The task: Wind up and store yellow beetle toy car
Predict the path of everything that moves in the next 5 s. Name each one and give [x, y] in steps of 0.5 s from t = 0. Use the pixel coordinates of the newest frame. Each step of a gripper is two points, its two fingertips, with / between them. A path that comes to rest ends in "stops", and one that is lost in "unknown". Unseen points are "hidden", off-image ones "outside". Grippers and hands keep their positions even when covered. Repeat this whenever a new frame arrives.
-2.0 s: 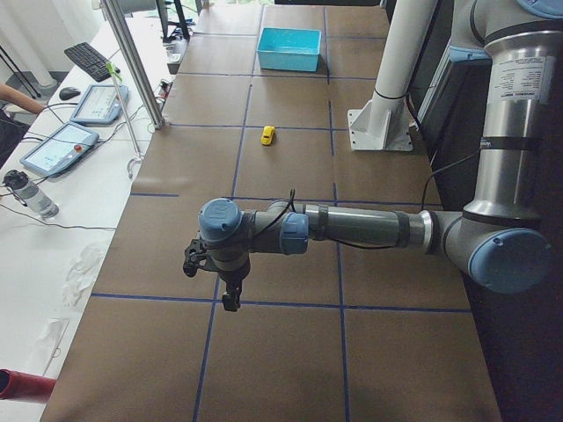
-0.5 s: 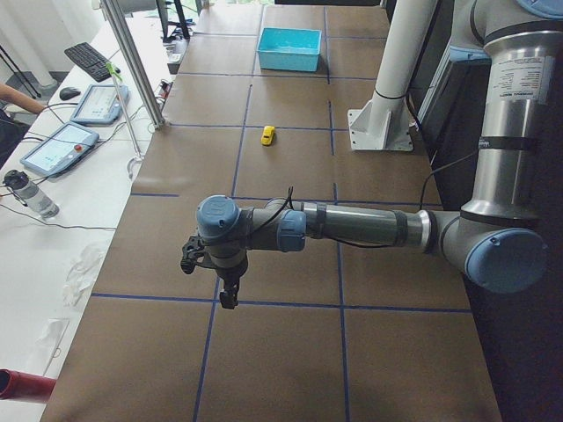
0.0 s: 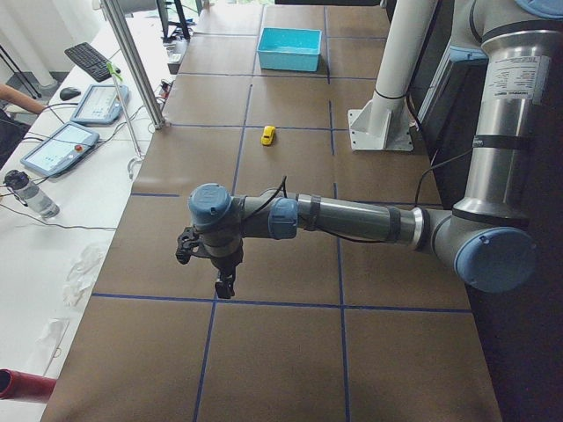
robot's left gripper: [231, 293]/[238, 263] [213, 242]/[223, 217] [222, 190]/[241, 174] [237, 161]/[262, 157] [258, 148]/[281, 147] [261, 137]/[282, 139] [259, 131]/[279, 132] stops

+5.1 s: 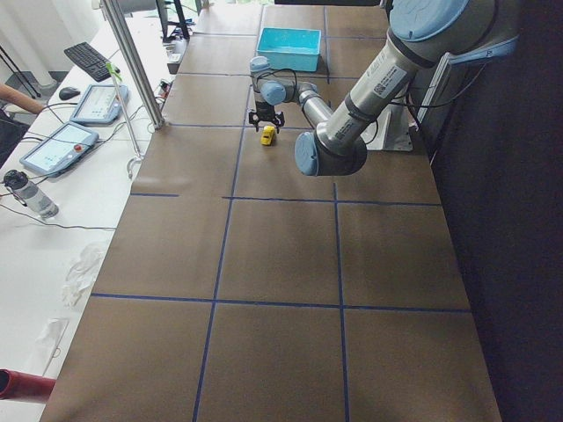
robot's left gripper: [259, 132]/[278, 133] [260, 134]/[277, 136] [262, 135]/[274, 137] [263, 134]/[272, 135] [262, 131]/[272, 132] [264, 130]/[274, 131] [269, 132]/[278, 133] [269, 133]/[279, 134] [268, 133]/[277, 134] [264, 139]/[274, 140] [262, 148]/[271, 149]

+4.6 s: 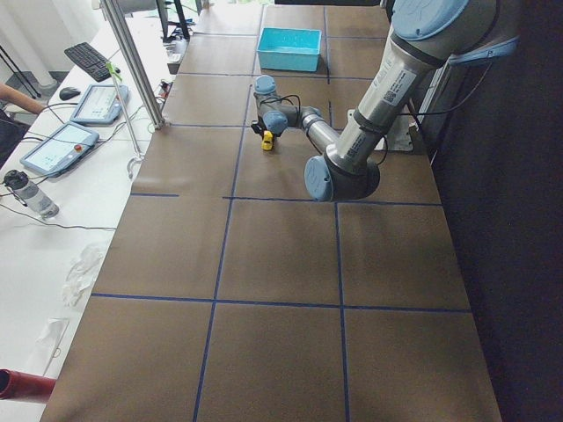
yellow beetle toy car: [267, 141] [270, 134] [272, 127] [274, 121] [278, 106] [281, 91] [284, 77] stops
robot's left gripper: [264, 140]/[274, 141] [261, 149]/[271, 150] [259, 155]/[273, 157] [255, 154]/[275, 156] [247, 151]/[268, 153] [234, 158]/[256, 156] [220, 174]/[243, 168] [203, 195]/[226, 182] [208, 240]/[227, 218] [234, 279]/[243, 250] [245, 309]/[247, 278]
robot's right gripper: [291, 4]/outside [291, 4]/outside [292, 4]/outside [291, 4]/outside [291, 4]/outside [290, 3]/outside [285, 4]/outside [279, 14]/[275, 9] [279, 28]/[271, 22] [278, 41]/[267, 33] [279, 42]/[267, 35]

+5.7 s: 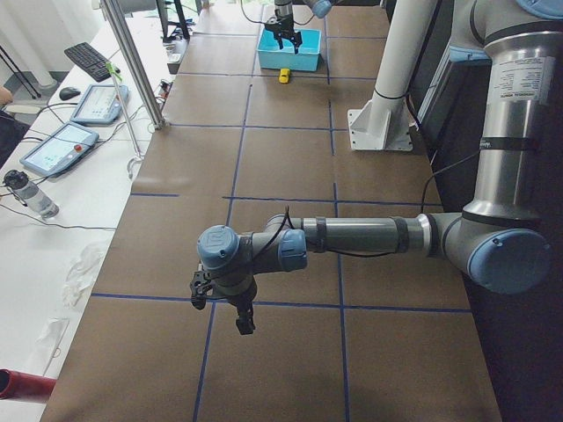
robot's left gripper: [251, 327]/[252, 295] [249, 325]/[250, 292] [244, 321]/[248, 289] stops
robot's right gripper: [294, 54]/[281, 49] [301, 61]/[285, 59] [298, 65]/[282, 64] [295, 65]/[278, 65] [292, 67]/[276, 67] [289, 71]/[273, 71] [288, 74]/[271, 73] [287, 74]/[272, 73] [289, 74]/[273, 74] [289, 75]/[275, 75] [286, 76]/[277, 76]

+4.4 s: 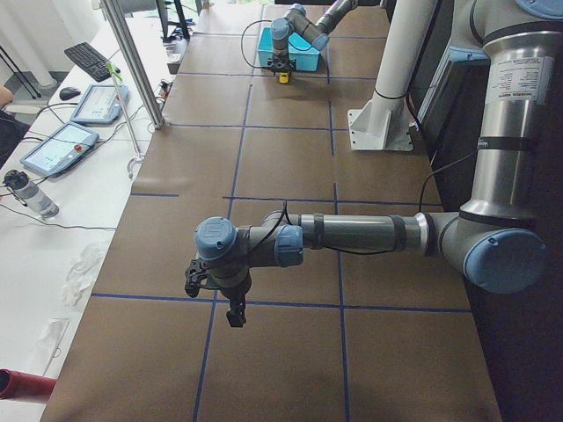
yellow beetle toy car: [283, 76] [281, 76] [277, 67] [271, 55] [277, 50] [283, 46] [287, 44] [286, 48] hidden hidden hidden
robot's right gripper: [289, 75]/[275, 75] [286, 76]/[278, 76] [280, 71]/[271, 70] [276, 58]/[268, 57] [285, 47]/[277, 47] [291, 44]/[283, 44] [290, 46]/[283, 46] [289, 51]/[282, 52] [290, 53]/[282, 54] [293, 51]/[277, 52] [285, 32]/[269, 30]

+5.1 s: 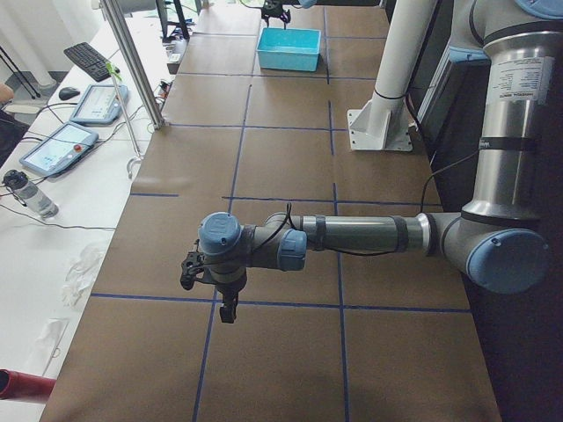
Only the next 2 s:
robot's left gripper: [233, 316]/[239, 284] [229, 302]/[236, 271] [230, 303]/[237, 272] [233, 309]/[239, 277] [233, 309]/[239, 278]
robot's right gripper: [284, 28]/[268, 26] outside outside outside outside

